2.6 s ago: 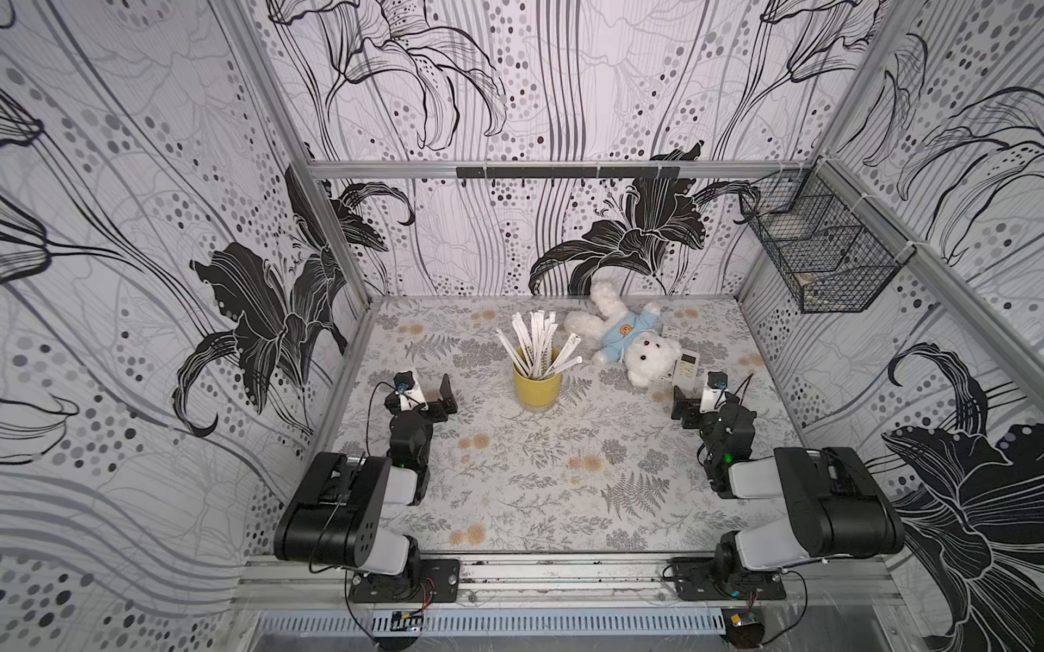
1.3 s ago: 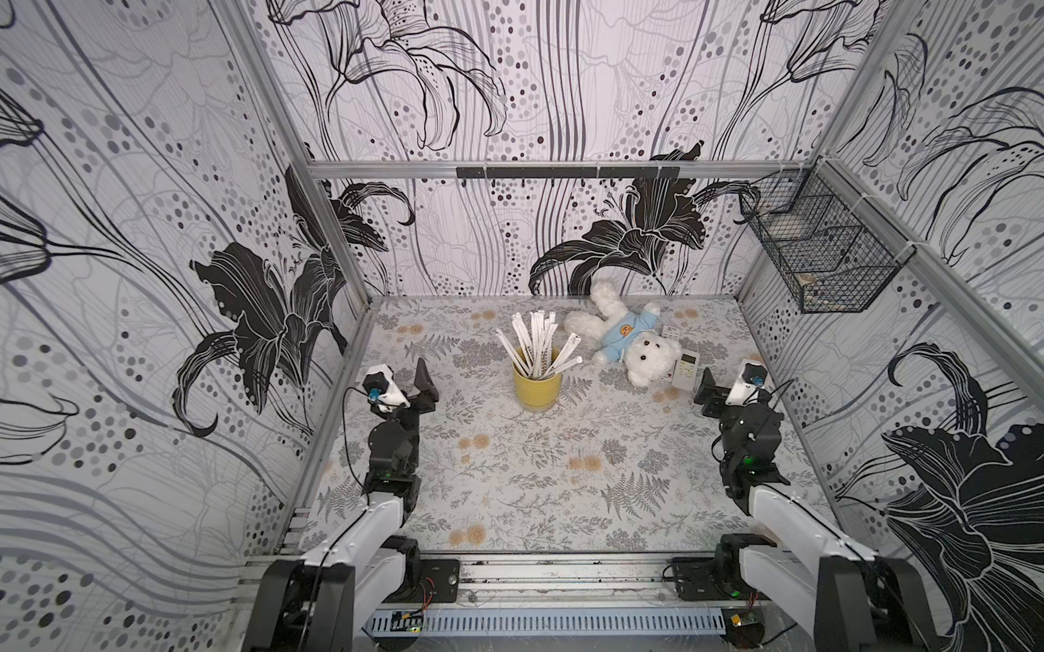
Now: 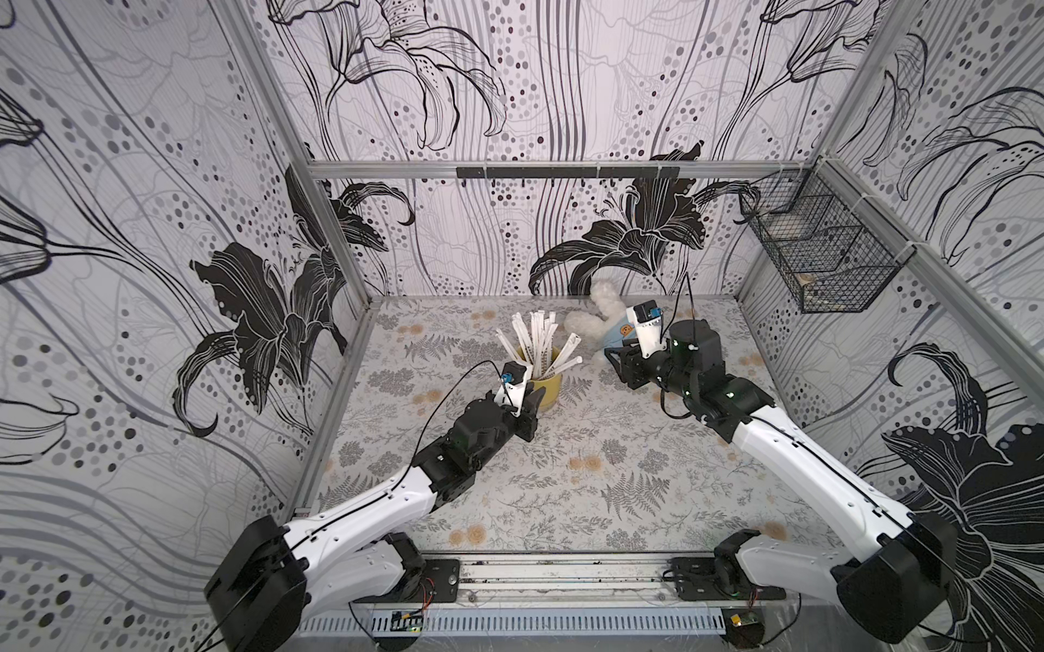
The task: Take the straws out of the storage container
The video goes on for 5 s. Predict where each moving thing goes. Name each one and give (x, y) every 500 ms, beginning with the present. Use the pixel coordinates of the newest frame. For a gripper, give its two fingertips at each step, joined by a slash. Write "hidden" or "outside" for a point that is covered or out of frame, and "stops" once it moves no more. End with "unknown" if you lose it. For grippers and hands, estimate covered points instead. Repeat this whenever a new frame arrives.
white paper-wrapped straw: (537, 360) (537, 360) (537, 360) (537, 360) (537, 357) (535, 348) (529, 348) (521, 387) (515, 446) (510, 473) (505, 477)
robot's left gripper: (534, 385)/(543, 389) (526, 343)/(535, 346) (534, 340)/(543, 343) (537, 339)/(539, 340) (533, 333)/(533, 333) (532, 317)/(532, 317) (531, 308)/(531, 308) (516, 351)/(516, 351) (525, 424)/(525, 424) (508, 433)/(508, 433) (503, 437)/(505, 437)
robot's right gripper: (605, 348)/(623, 340) (593, 338)/(613, 327) (584, 334)/(604, 323) (585, 333)/(605, 322) (590, 330)/(610, 318) (592, 328)/(613, 317) (585, 327)/(606, 313) (582, 342)/(602, 329) (566, 365)/(584, 352) stops

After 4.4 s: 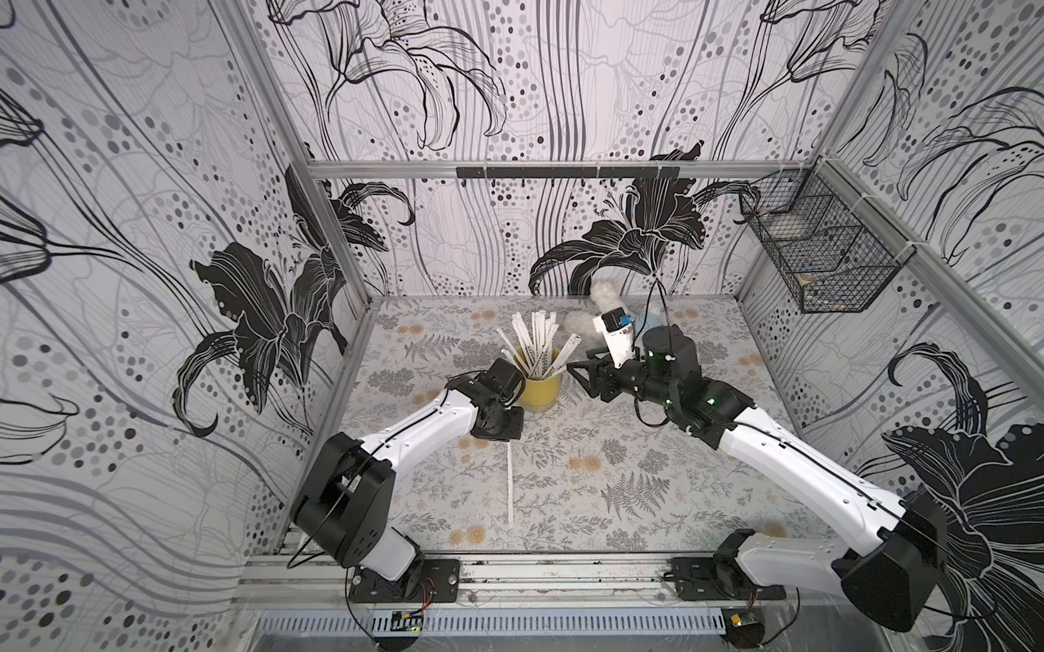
robot's left gripper: (510, 433)/(510, 433) (505, 436)/(506, 436) (494, 438)/(502, 438) (490, 396)/(499, 396) (507, 393)/(517, 395) (490, 389)/(502, 391) (481, 386)/(492, 387) stops
robot's right gripper: (567, 366)/(586, 352) (570, 365)/(590, 352) (572, 363)/(592, 350) (567, 368)/(586, 352) (550, 368)/(566, 350) (533, 363)/(547, 344) (519, 368)/(530, 352) (501, 347)/(512, 332) (501, 350)/(507, 343) (505, 346)/(505, 346) (509, 331)/(509, 331)

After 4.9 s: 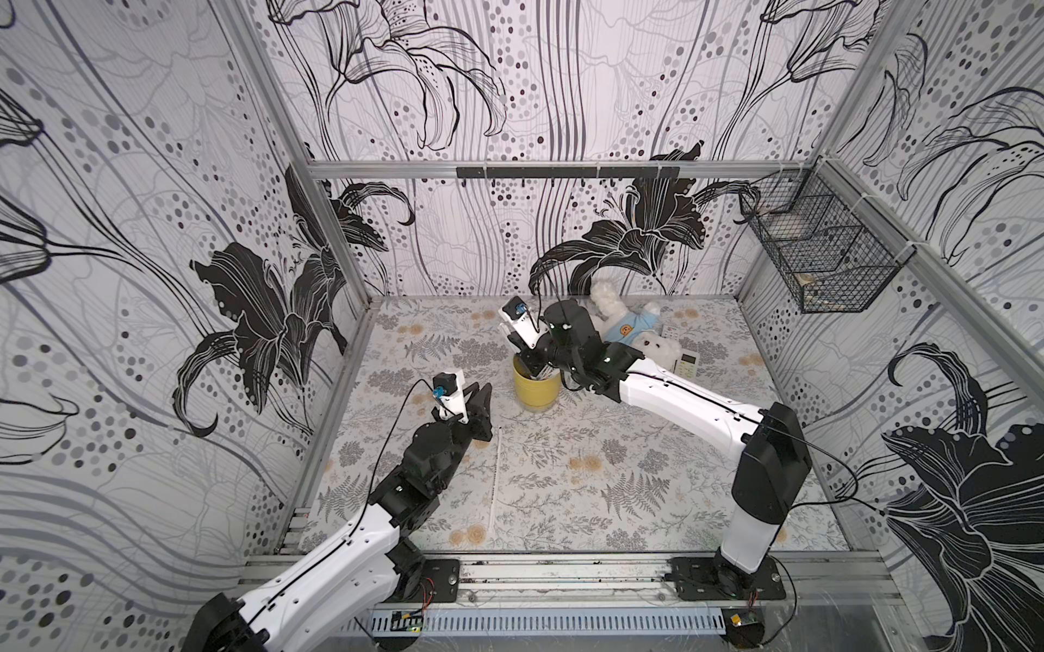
white paper-wrapped straw: (525, 362) (530, 346) (536, 335) (589, 393) (618, 456) (627, 477) stops
robot's left gripper: (480, 385)/(491, 387) (481, 386)/(491, 387) (499, 389)/(507, 392) (545, 414)/(551, 419) (579, 444)/(584, 449) (592, 454)/(598, 458) (597, 453)/(602, 457) (591, 435)/(597, 440) (562, 401)/(570, 407) (528, 389)/(540, 396) (535, 378)/(545, 385)
robot's right gripper: (509, 334)/(509, 334) (506, 308)/(506, 308) (528, 302)/(528, 302) (587, 354)/(587, 354) (614, 411)/(614, 411) (616, 431)/(618, 431) (616, 434)/(622, 435) (620, 405)/(629, 405) (608, 371)/(618, 368) (588, 373)/(600, 365) (592, 372)/(603, 363)

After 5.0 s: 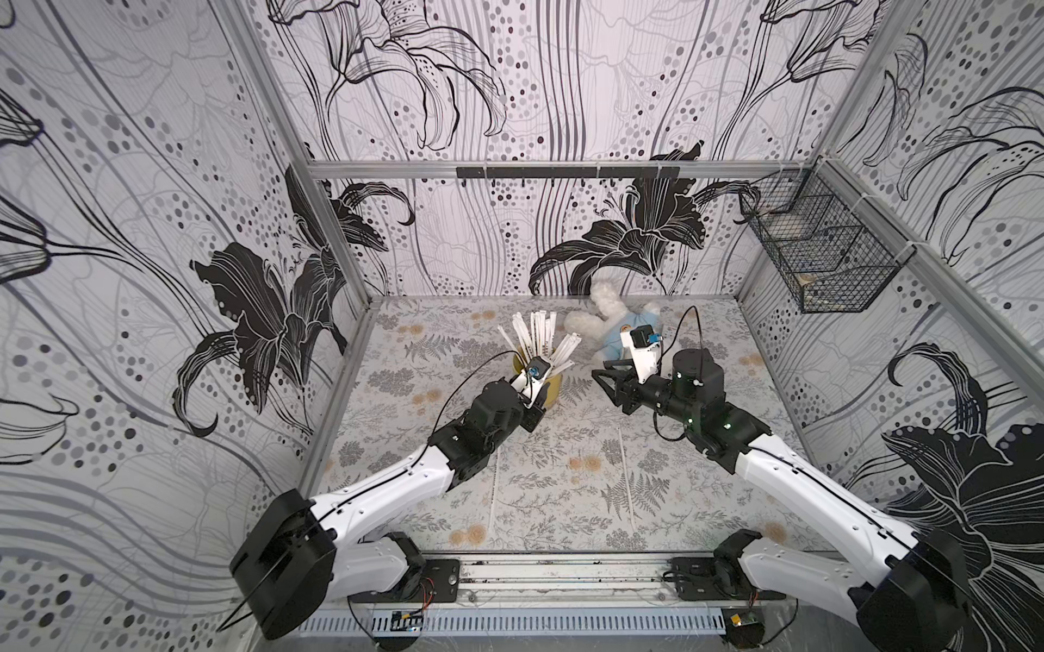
white paper-wrapped straw: (553, 373) (553, 373) (553, 373) (553, 373) hidden hidden hidden hidden (539, 367) (516, 391) (494, 446)
robot's left gripper: (536, 376)/(546, 384) (549, 365)/(557, 374) (557, 365)/(560, 367) (553, 356)/(562, 366) (559, 357)/(563, 361) (556, 348)/(564, 357) (560, 354)/(564, 359) (558, 348)/(559, 349) (551, 328)/(551, 328) (525, 364)/(525, 364) (497, 404)/(497, 404)
robot's right gripper: (592, 371)/(604, 363) (590, 372)/(601, 363) (590, 372)/(601, 363) (591, 371)/(602, 362) (591, 370)/(603, 362) (592, 370)/(604, 361) (592, 369)/(604, 360) (594, 368)/(606, 359) (595, 367)/(607, 359) (572, 371)/(583, 363) (554, 402)/(564, 394)

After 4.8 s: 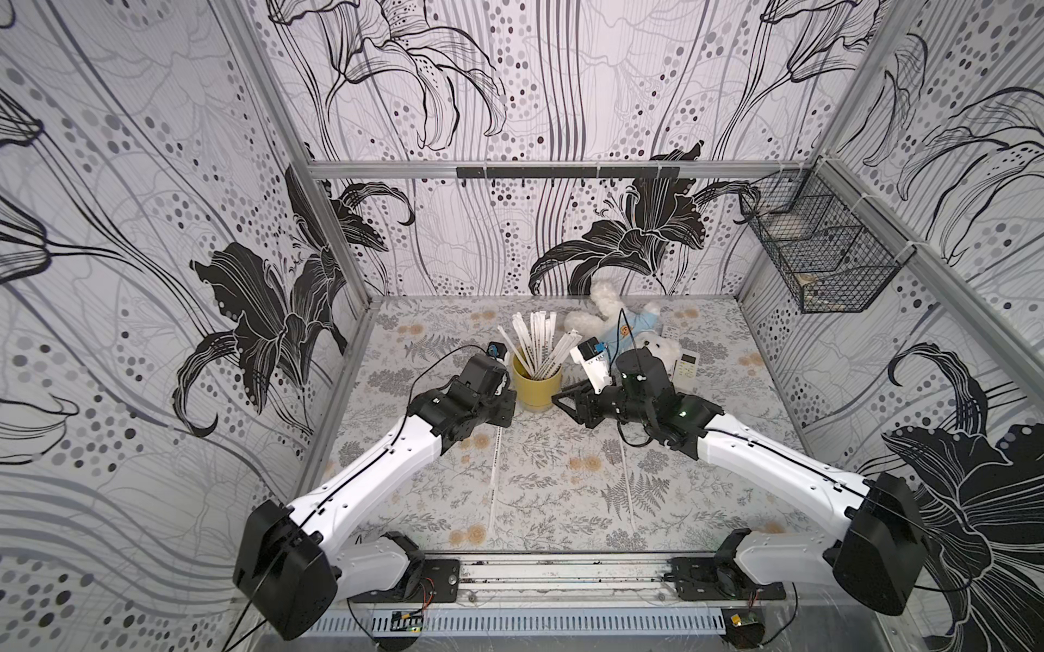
white paper-wrapped straw: (498, 435) (486, 466) (484, 473) stops
robot's left gripper: (503, 398)/(503, 398) (492, 421)/(492, 421) (490, 431)/(491, 431) (487, 435)/(490, 435) (480, 435)/(491, 435) (492, 410)/(502, 411) (515, 400)/(523, 402) (485, 384)/(495, 384) stops
robot's right gripper: (552, 397)/(562, 389) (562, 402)/(573, 394) (561, 404)/(573, 396) (562, 409)/(573, 401) (562, 409)/(573, 400) (562, 399)/(575, 391) (536, 358)/(549, 351) (506, 335)/(519, 325) (498, 336)/(507, 329) (502, 334)/(504, 333) (506, 320)/(508, 318)

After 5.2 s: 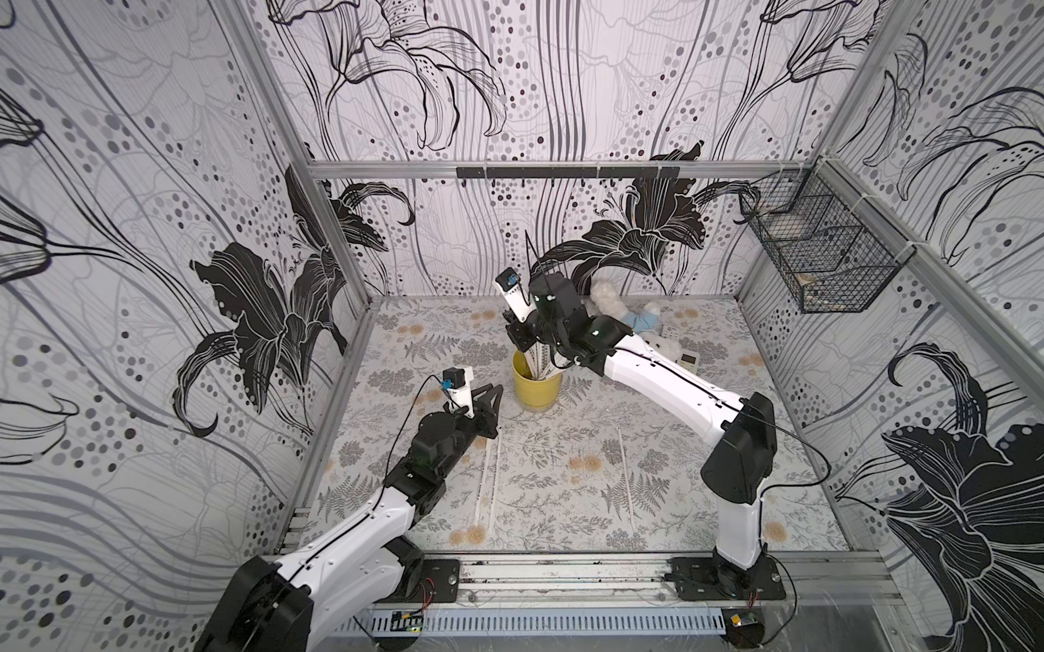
white paper-wrapped straw: (525, 349) (530, 331) (573, 363) (622, 433) (629, 462) (629, 466) stops
robot's left gripper: (493, 386)/(501, 387) (513, 388)/(521, 392) (554, 415)/(560, 422) (605, 457)/(608, 464) (623, 456)/(627, 462) (620, 458)/(624, 464) (620, 457)/(623, 463) (613, 457)/(616, 463) (603, 447)/(606, 452) (597, 422)/(600, 426) (557, 374)/(562, 377)
robot's right gripper: (504, 311)/(506, 309) (510, 290)/(513, 287) (561, 332)/(563, 330) (619, 394)/(621, 394) (621, 420)/(623, 420) (620, 418)/(620, 418) (631, 423)/(631, 423) (626, 427)/(629, 427) (623, 425)/(630, 425) (621, 386)/(628, 385) (592, 358)/(600, 353)

